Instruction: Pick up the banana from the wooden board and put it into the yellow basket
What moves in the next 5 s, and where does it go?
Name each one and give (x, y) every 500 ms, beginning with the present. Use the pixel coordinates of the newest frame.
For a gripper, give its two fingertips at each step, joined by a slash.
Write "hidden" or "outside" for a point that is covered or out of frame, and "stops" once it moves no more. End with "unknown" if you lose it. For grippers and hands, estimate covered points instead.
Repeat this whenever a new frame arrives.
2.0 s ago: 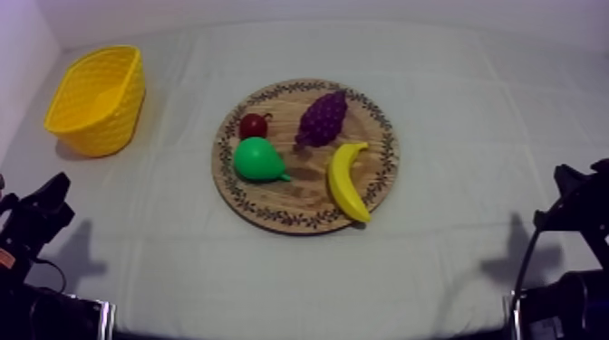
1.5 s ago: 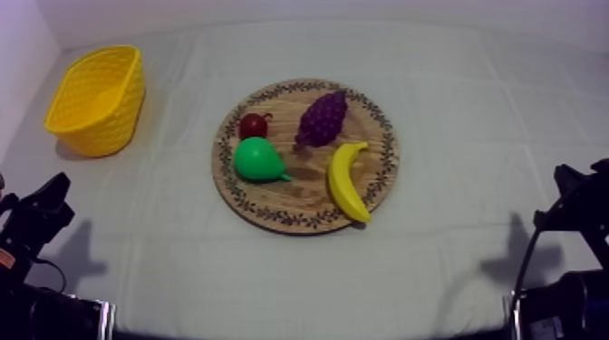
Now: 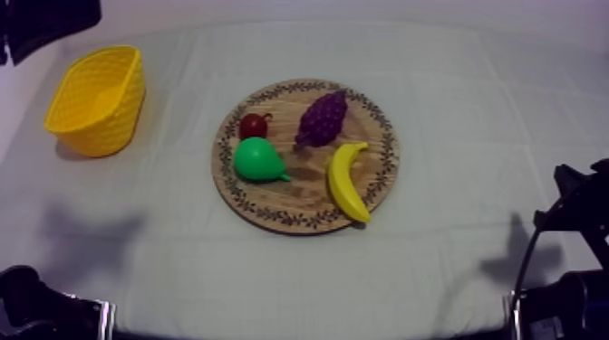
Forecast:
yellow banana: (345, 182) (345, 182) (345, 182) (345, 182) (345, 182) (345, 182) (345, 182) (346, 182) (350, 184) (356, 168) (299, 62)
robot's left gripper: (99, 19)/(99, 19) (236, 20)/(236, 20) (260, 144)/(261, 143) (251, 156)/(280, 156) (247, 163)/(294, 164) (279, 170)/(326, 175) (310, 175)/(356, 181) (322, 169)/(366, 171) (327, 181)/(360, 182) (333, 169)/(361, 171) (285, 72)/(318, 65)

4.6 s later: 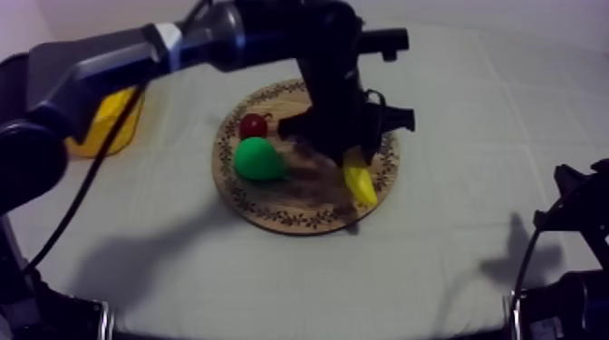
yellow banana: (358, 163) (285, 37) (135, 1) (118, 48) (101, 94) (102, 106) stops
robot's left gripper: (333, 158)/(362, 159) (258, 51)/(290, 41) (120, 11)/outside (68, 62)/(87, 48) (79, 113)/(99, 100) (82, 94)/(96, 85) (81, 52)/(82, 52) (35, 114)/(36, 114) (58, 176)/(58, 176) (61, 183)/(61, 183) (61, 183)/(61, 183)

